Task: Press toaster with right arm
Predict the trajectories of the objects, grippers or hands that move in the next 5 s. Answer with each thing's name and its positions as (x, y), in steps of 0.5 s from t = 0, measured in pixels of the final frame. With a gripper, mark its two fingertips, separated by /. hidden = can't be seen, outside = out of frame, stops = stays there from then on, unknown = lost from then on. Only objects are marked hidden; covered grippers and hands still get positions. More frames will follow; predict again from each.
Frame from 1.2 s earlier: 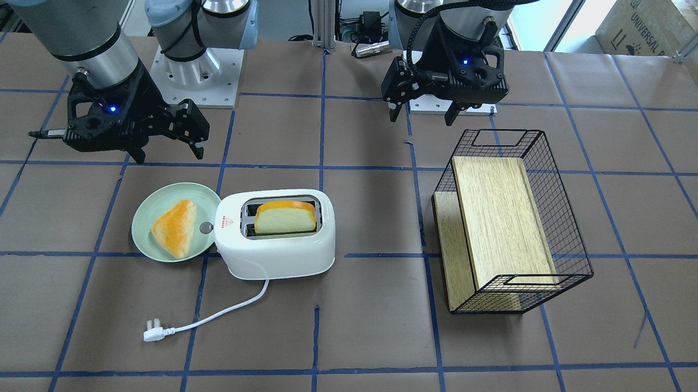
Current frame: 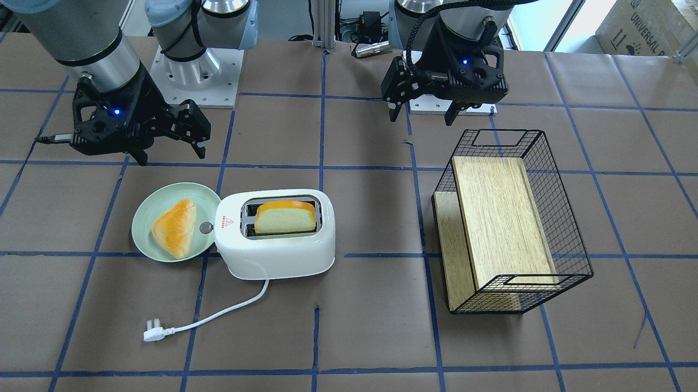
left gripper: (144, 164)/(202, 157) (153, 192)/(197, 170) (163, 218)/(192, 183) (177, 223)/(193, 203) (189, 228)/(195, 220) (193, 229)/(198, 222) (196, 230)/(201, 223) (200, 231)/(204, 225) (202, 235)/(206, 228) (204, 238)/(208, 232) (206, 241)/(209, 234)

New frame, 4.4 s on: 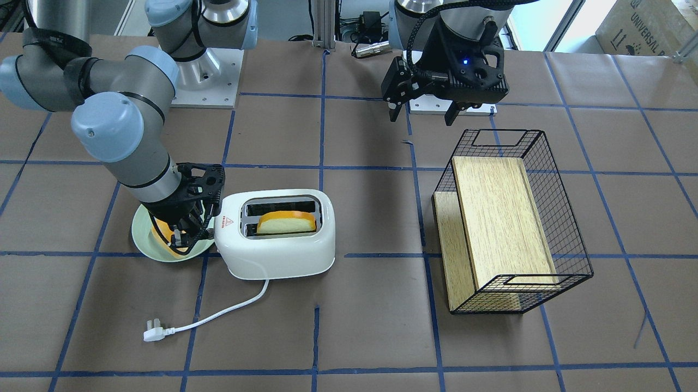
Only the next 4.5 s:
left gripper: (204, 237)/(207, 231) (206, 240)/(209, 234) (207, 243)/(210, 236) (205, 242)/(208, 235) (197, 223)/(205, 214) (185, 202)/(202, 192) (166, 178)/(199, 169) (148, 154)/(197, 146) (132, 141)/(193, 133) (121, 148)/(185, 139)

